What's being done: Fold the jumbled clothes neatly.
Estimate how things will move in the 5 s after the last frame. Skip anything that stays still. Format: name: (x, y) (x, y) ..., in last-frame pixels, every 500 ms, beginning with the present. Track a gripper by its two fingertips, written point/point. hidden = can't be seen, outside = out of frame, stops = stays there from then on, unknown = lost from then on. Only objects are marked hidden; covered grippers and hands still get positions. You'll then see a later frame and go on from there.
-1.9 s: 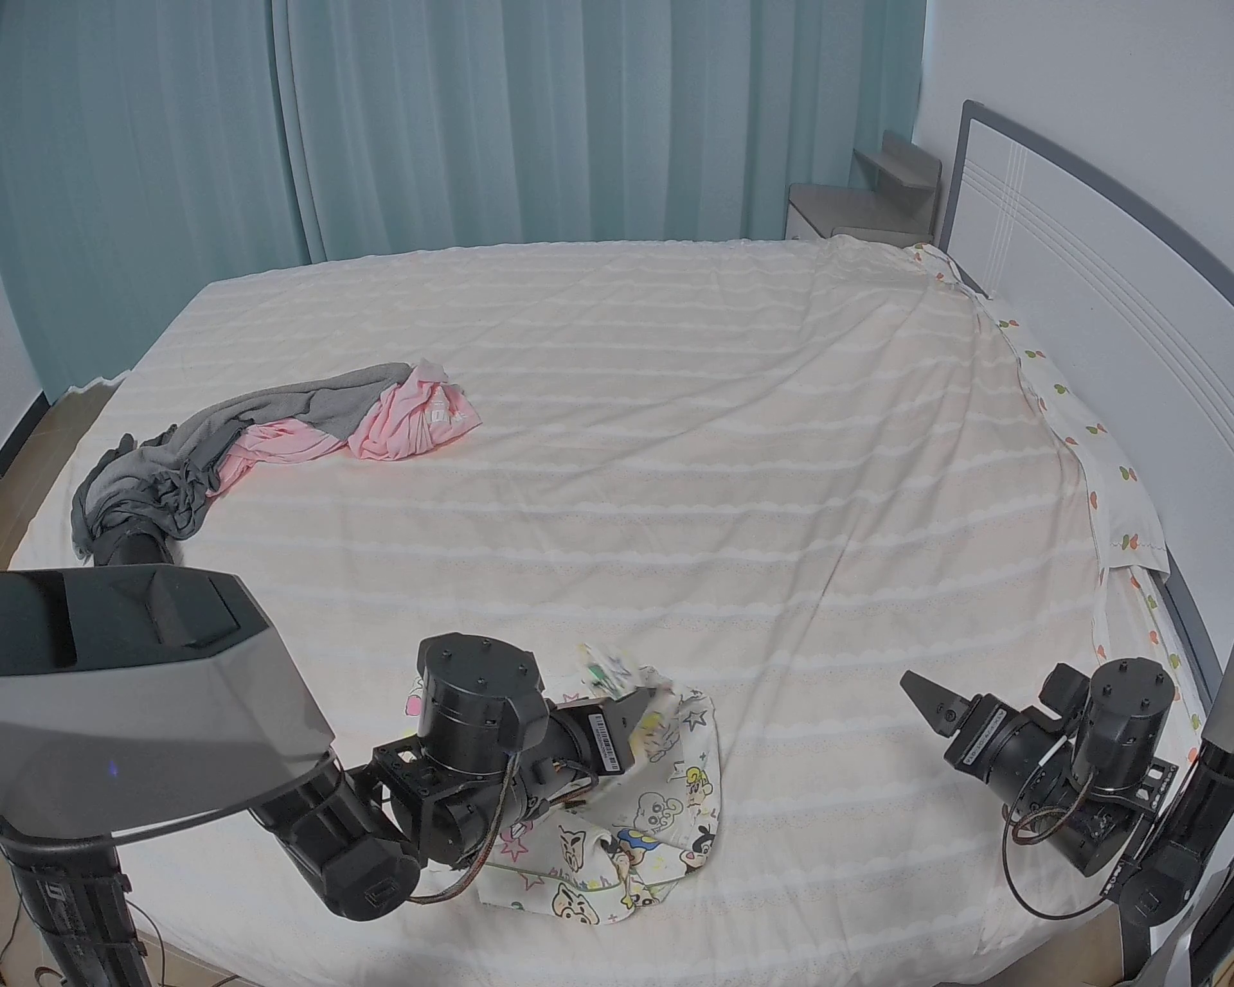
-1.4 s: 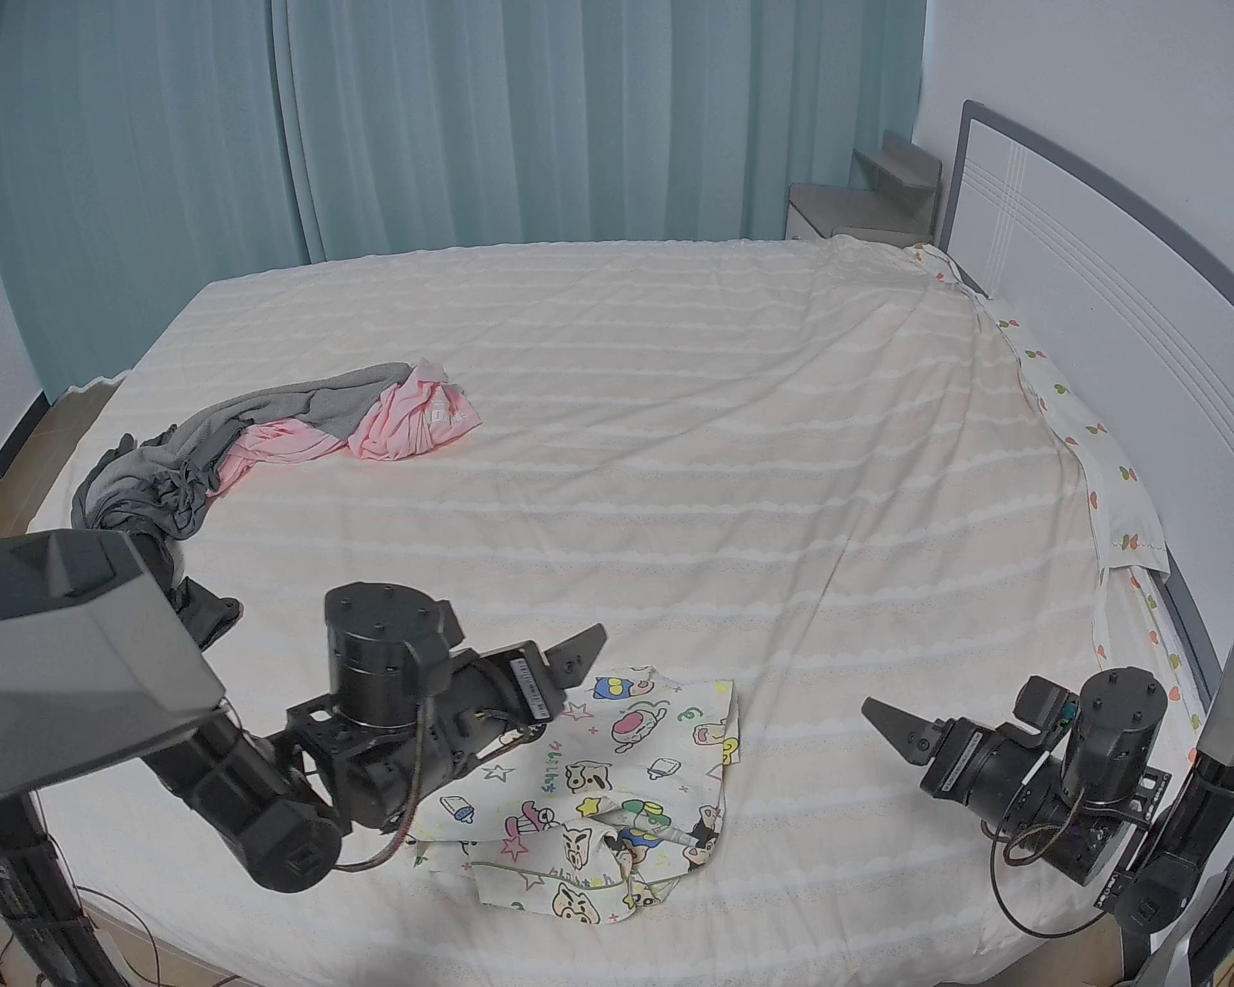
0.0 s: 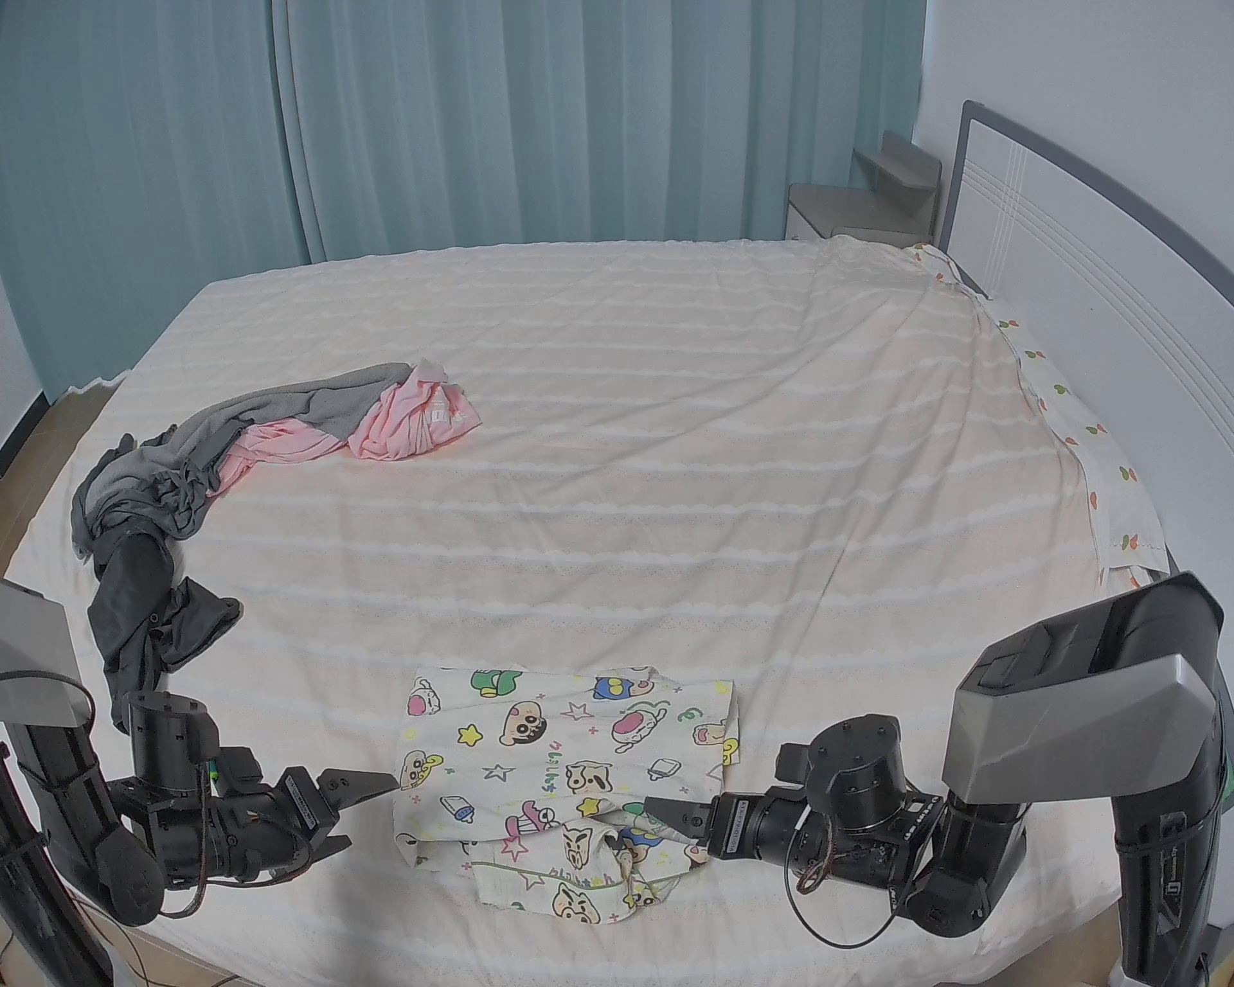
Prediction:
robot's right gripper: (648, 791)/(724, 795) (640, 782)/(714, 787) (681, 782)/(684, 782) (702, 787)/(705, 787) (696, 791)/(700, 791) (707, 854)/(711, 853) (712, 881)/(717, 879) (698, 838)/(785, 824) (690, 711)/(770, 724) (674, 717)/(750, 731) (710, 690)/(714, 691)

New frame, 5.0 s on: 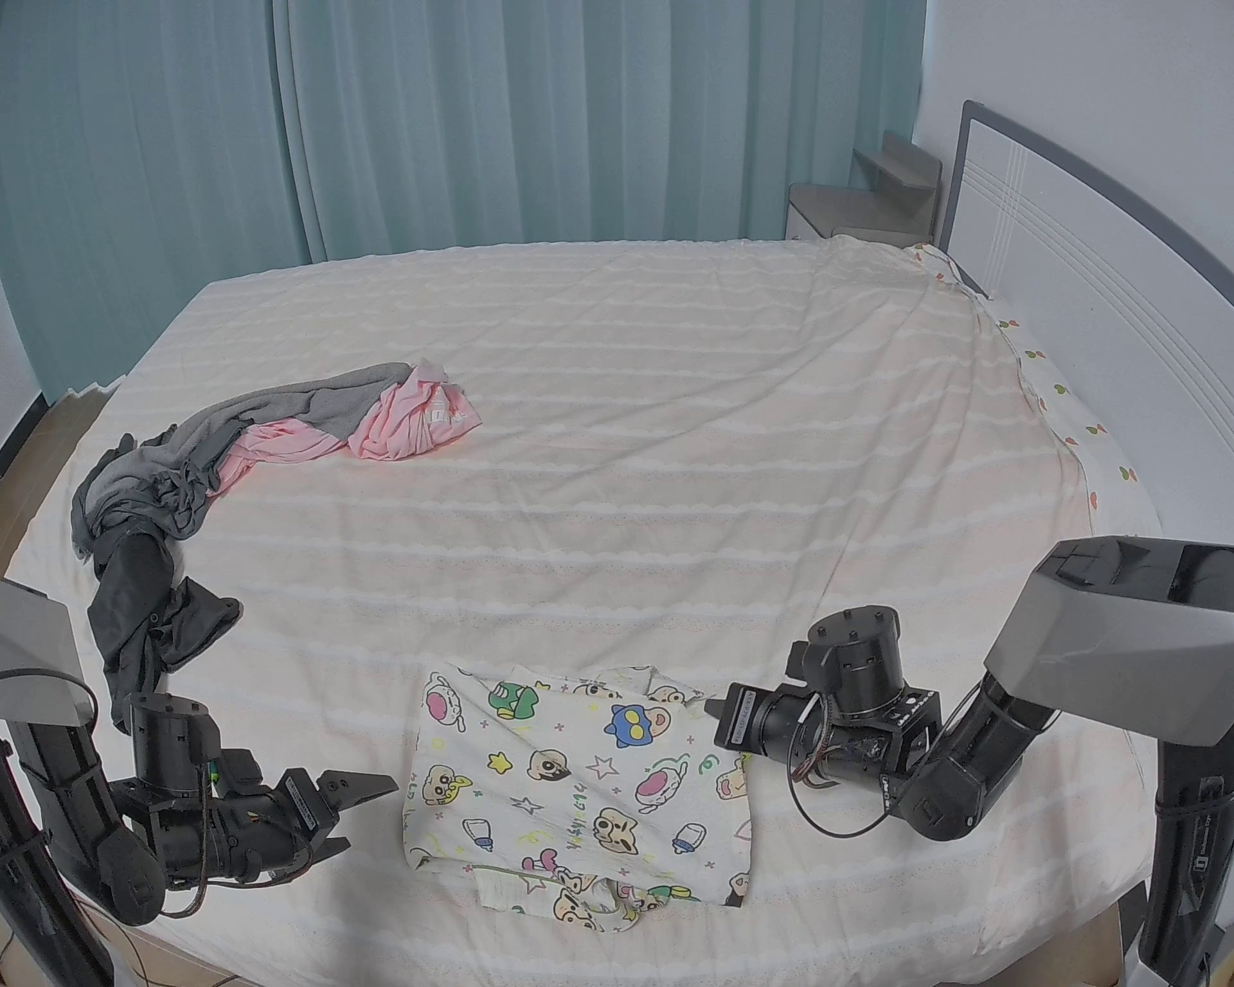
white cartoon-print shirt: (577, 790) (578, 787) (580, 783) (580, 783) (580, 783) (580, 783) (580, 783) (580, 785) (577, 782) (567, 775) (546, 758)
robot's left gripper: (346, 840)/(390, 785) (346, 842)/(391, 788) (342, 838)/(388, 785) (338, 802)/(400, 769) (401, 778)/(466, 746) (414, 770)/(480, 739) (423, 769)/(488, 738) (454, 748)/(460, 746) (442, 748)/(449, 746) (427, 742)/(433, 740) (404, 706)/(410, 703)
robot's right gripper: (710, 690)/(714, 691) (729, 661)/(732, 662) (713, 662)/(785, 684) (702, 730)/(776, 743) (684, 744)/(758, 755) (669, 739)/(744, 750) (647, 743)/(721, 752) (680, 755)/(684, 756) (677, 759)/(681, 759) (671, 754)/(675, 754) (657, 710)/(661, 711)

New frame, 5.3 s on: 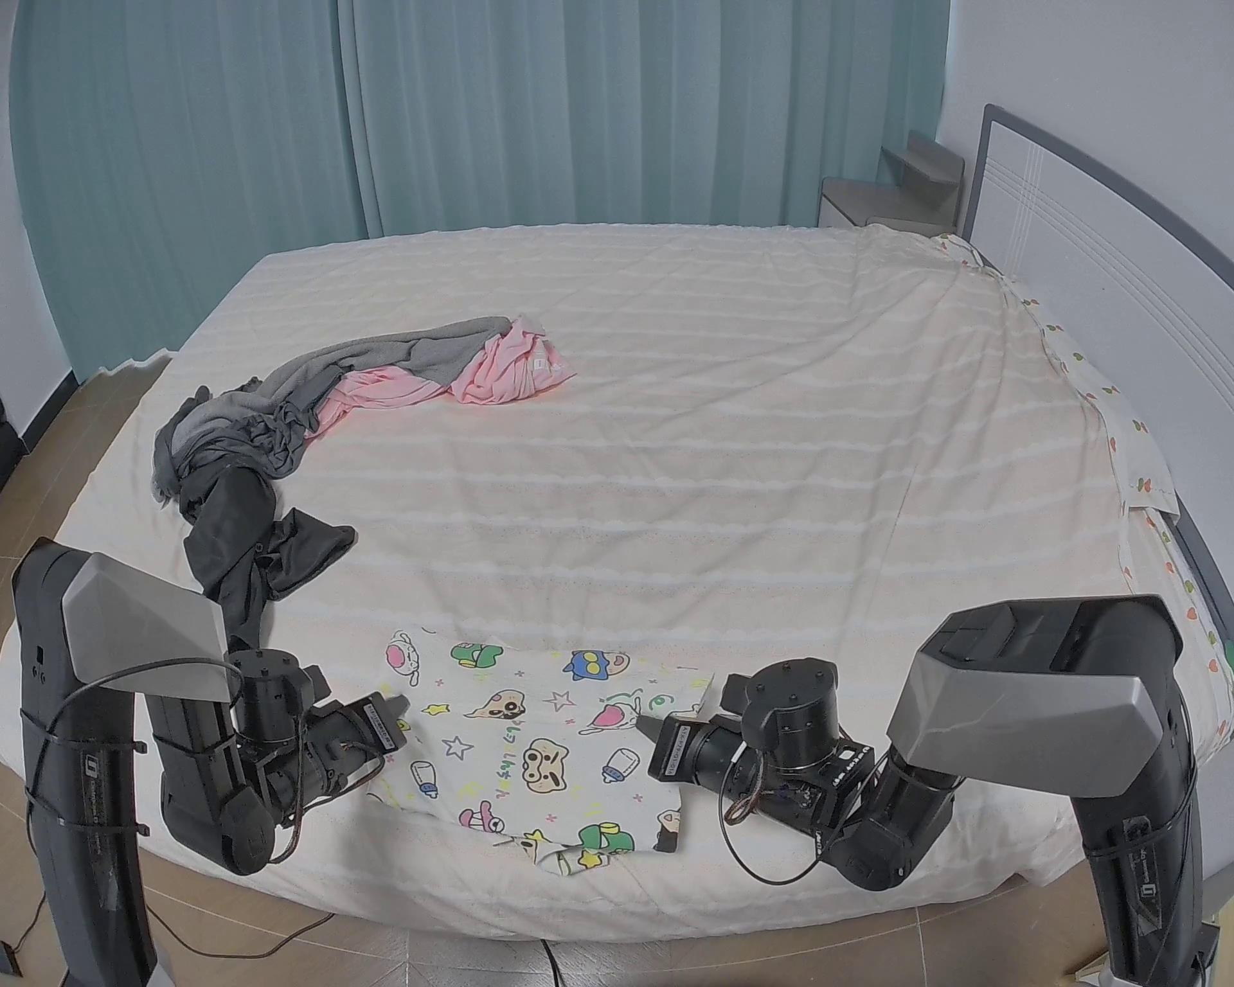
white cartoon-print shirt: (532, 746) (522, 738) (513, 734) (494, 728) (479, 720) (472, 718) (460, 721) stops
robot's left gripper: (381, 698)/(387, 695) (378, 688)/(383, 686) (367, 682)/(373, 680) (349, 672)/(355, 670) (336, 672)/(341, 669) (332, 678)/(337, 675) (302, 697)/(355, 671) (257, 679)/(309, 640) (211, 594)/(243, 552) (153, 658)/(159, 653) (131, 834)/(185, 908)
robot's right gripper: (651, 705)/(655, 706) (646, 703)/(650, 704) (640, 708)/(644, 708) (627, 699)/(630, 699) (619, 696)/(622, 697) (639, 689)/(642, 690) (691, 683)/(693, 684) (825, 636)/(827, 636) (1027, 580)/(1029, 581) (1162, 628)/(1164, 629) (1185, 783)/(1186, 782)

